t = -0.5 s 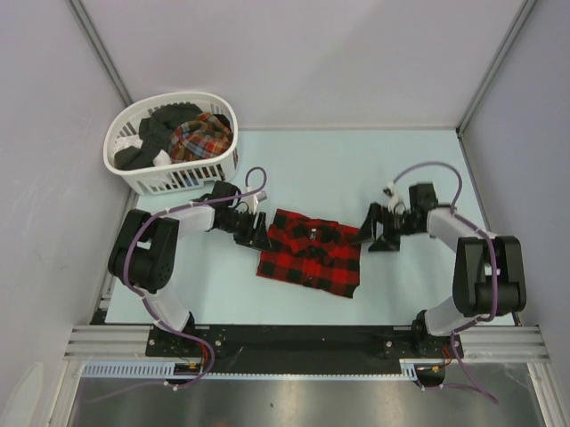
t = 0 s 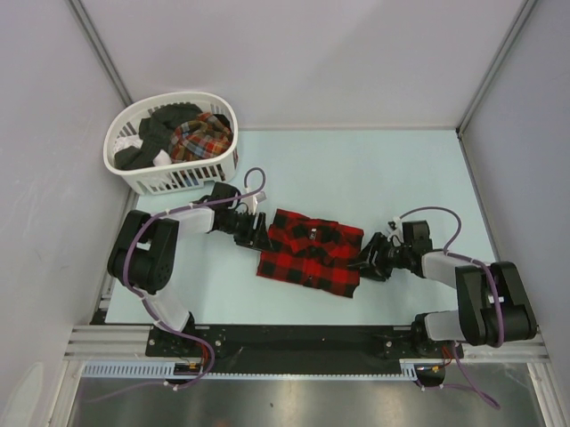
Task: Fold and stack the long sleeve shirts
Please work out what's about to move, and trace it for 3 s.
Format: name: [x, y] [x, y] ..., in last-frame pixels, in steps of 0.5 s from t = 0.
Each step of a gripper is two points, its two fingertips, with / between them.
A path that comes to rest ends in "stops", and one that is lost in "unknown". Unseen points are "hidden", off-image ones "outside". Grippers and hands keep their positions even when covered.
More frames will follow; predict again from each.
folded red and black plaid shirt: [312, 253] [341, 221] [373, 190] [413, 165] [420, 162] stops
robot's left gripper: [264, 249]/[273, 250] [262, 247]/[273, 248] [257, 235]/[274, 240] [251, 229]/[268, 236] [247, 226]/[265, 232] [244, 211]/[262, 219] [230, 195]/[252, 207]
robot's right gripper: [348, 264]/[355, 272] [361, 224]/[361, 224] [409, 186]/[409, 186] [449, 164]/[449, 164] [453, 156]/[464, 162] [455, 125]/[477, 129] [397, 168]/[419, 166]

